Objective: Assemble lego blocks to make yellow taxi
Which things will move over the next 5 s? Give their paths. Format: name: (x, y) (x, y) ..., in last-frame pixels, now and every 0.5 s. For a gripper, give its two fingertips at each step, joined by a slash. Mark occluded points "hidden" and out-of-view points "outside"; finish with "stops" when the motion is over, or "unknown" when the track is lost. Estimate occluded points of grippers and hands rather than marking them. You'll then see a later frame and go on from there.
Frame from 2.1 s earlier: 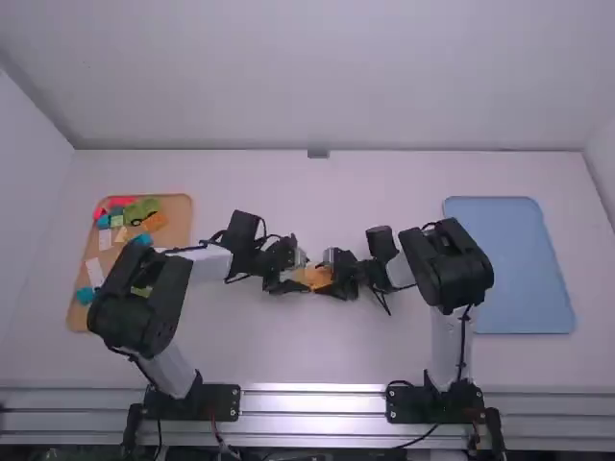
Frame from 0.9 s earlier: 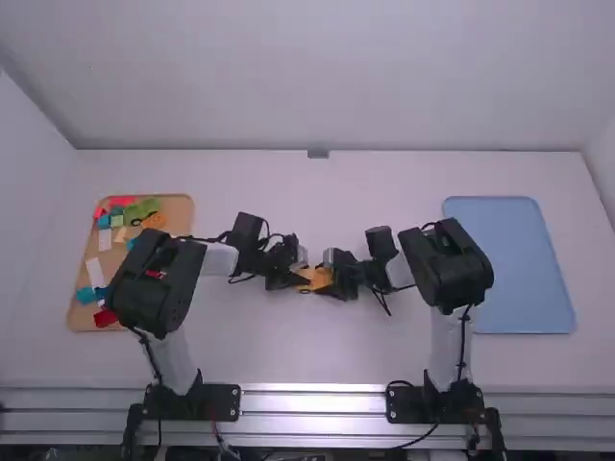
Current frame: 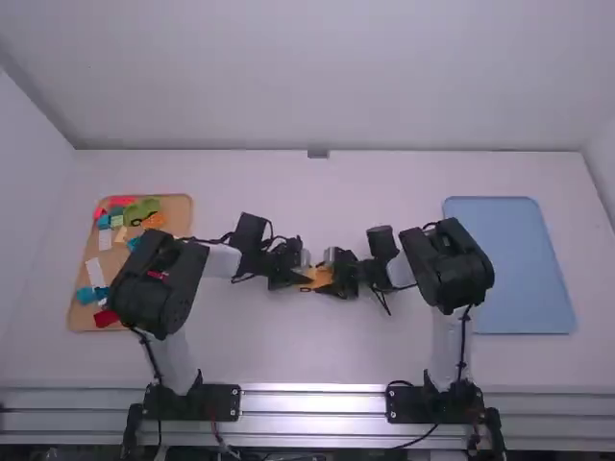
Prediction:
robot's left gripper: (312, 269)/(312, 280) (312, 258)/(312, 294) (314, 267)/(314, 268) (309, 276)/(309, 276) (308, 276)/(308, 276) (308, 276)/(308, 276) (302, 212)/(311, 246) (251, 184)/(281, 204) (173, 202)/(217, 194) (105, 242)/(148, 209) (50, 262)/(93, 222)
robot's right gripper: (316, 288)/(317, 268) (315, 289)/(316, 269) (315, 289)/(316, 269) (315, 289)/(316, 269) (315, 289)/(316, 269) (315, 289)/(316, 269) (314, 296)/(316, 262) (324, 270)/(329, 233) (304, 220)/(305, 179) (288, 215)/(289, 173) (286, 215)/(286, 173)

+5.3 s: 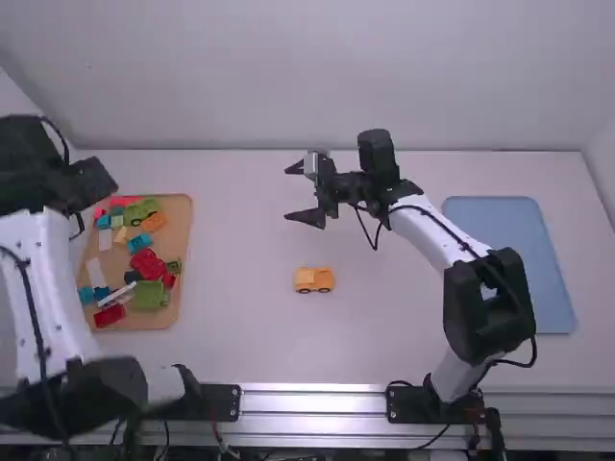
small yellow lego block: (121, 235) (121, 235) (121, 235) (121, 235) hidden hidden hidden (188, 174) (254, 188) (278, 186) (283, 181)
robot's left gripper: (56, 210)/(100, 184) (111, 186)/(143, 180) (99, 223)/(115, 221) (112, 231)/(126, 232) (118, 239)/(129, 240) (122, 242)/(129, 243) (117, 226)/(124, 226) (149, 175)/(157, 178) (261, 198)/(267, 205) (273, 190)/(279, 195) (292, 189)/(299, 193)
robot's right gripper: (286, 215)/(286, 172) (284, 208)/(287, 165) (283, 206)/(288, 165) (283, 206)/(288, 165) (284, 205)/(289, 164) (284, 205)/(290, 165) (284, 198)/(292, 158) (296, 191)/(304, 156) (293, 197)/(300, 179) (284, 200)/(289, 180) (282, 188)/(288, 171)

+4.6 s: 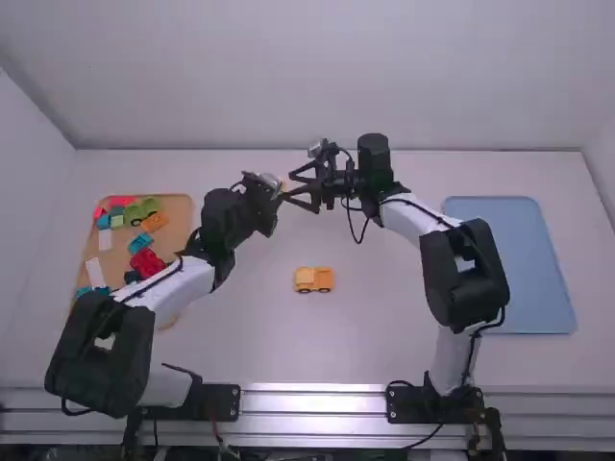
small yellow lego block: (281, 184) (283, 181) (285, 177) (285, 177) (285, 178) (337, 201) (363, 251) (374, 280) (361, 275) (357, 272) (362, 276)
robot's left gripper: (276, 189)/(283, 194) (289, 188)/(296, 192) (283, 183)/(290, 187) (283, 183)/(291, 187) (269, 176)/(305, 191) (265, 180)/(302, 193) (262, 175)/(299, 194) (244, 172)/(285, 189) stops
robot's right gripper: (284, 196)/(290, 176) (280, 186)/(286, 172) (280, 183)/(285, 171) (277, 182)/(280, 173) (278, 176)/(282, 168) (329, 183)/(338, 179) (357, 242)/(368, 239) (368, 272)/(379, 273) (362, 261)/(371, 267) (358, 260)/(364, 269) (371, 268)/(372, 279)

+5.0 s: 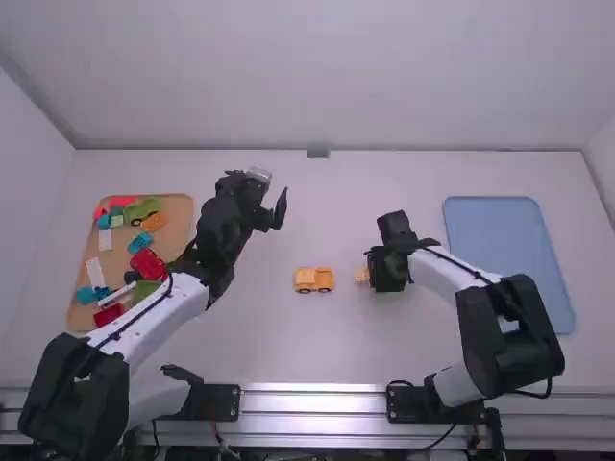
robot's left gripper: (243, 173)/(284, 189) (243, 174)/(284, 190) (243, 174)/(284, 190) (243, 176)/(284, 192) (237, 185)/(277, 198) (281, 214)/(302, 249) (305, 234)/(309, 275) (311, 246)/(311, 285) stops
robot's right gripper: (371, 268)/(372, 279) (365, 271)/(365, 282) (365, 258)/(368, 294) (365, 196)/(386, 232) (347, 166)/(382, 169) (343, 223)/(343, 182) (359, 255)/(357, 214) (356, 279)/(360, 242) (358, 292)/(362, 258) (361, 290)/(360, 256) (361, 282)/(361, 262)

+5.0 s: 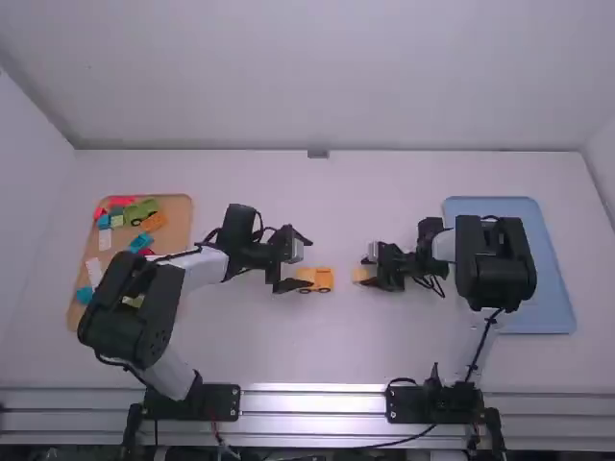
small yellow lego block: (360, 275) (358, 276) (353, 272) (347, 264) (340, 255) (335, 251) (329, 262) (325, 272) stops
robot's left gripper: (313, 245)/(313, 284) (311, 248)/(312, 286) (309, 259)/(313, 294) (312, 267)/(315, 298) (314, 268)/(316, 289) (314, 264)/(316, 284) (314, 264)/(316, 285) (316, 272)/(316, 293) stops
robot's right gripper: (361, 282)/(361, 262) (355, 282)/(355, 272) (355, 277)/(353, 268) (343, 277)/(340, 267) (339, 265)/(337, 255) (333, 255)/(332, 246) (327, 271)/(328, 261) (326, 280)/(326, 270) stops

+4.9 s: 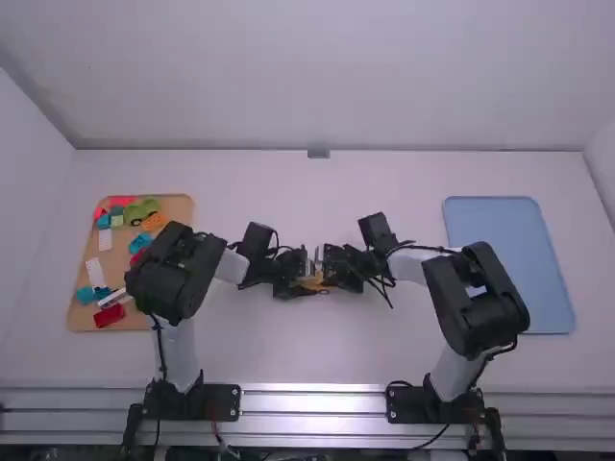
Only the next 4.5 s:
robot's left gripper: (316, 272)/(316, 293) (316, 272)/(316, 293) (316, 272)/(316, 293) (316, 272)/(316, 293) (316, 272)/(316, 293) (316, 272)/(315, 293) (316, 272)/(316, 293) (316, 273)/(316, 294) (316, 265)/(317, 286) (313, 255)/(318, 288)
robot's right gripper: (322, 281)/(322, 271) (322, 281)/(323, 268) (322, 282)/(323, 262) (325, 281)/(324, 262) (324, 271)/(324, 271) (318, 277)/(318, 277) (321, 279)/(321, 279) (318, 277)/(318, 277) (321, 252)/(325, 232) (312, 225)/(314, 187)

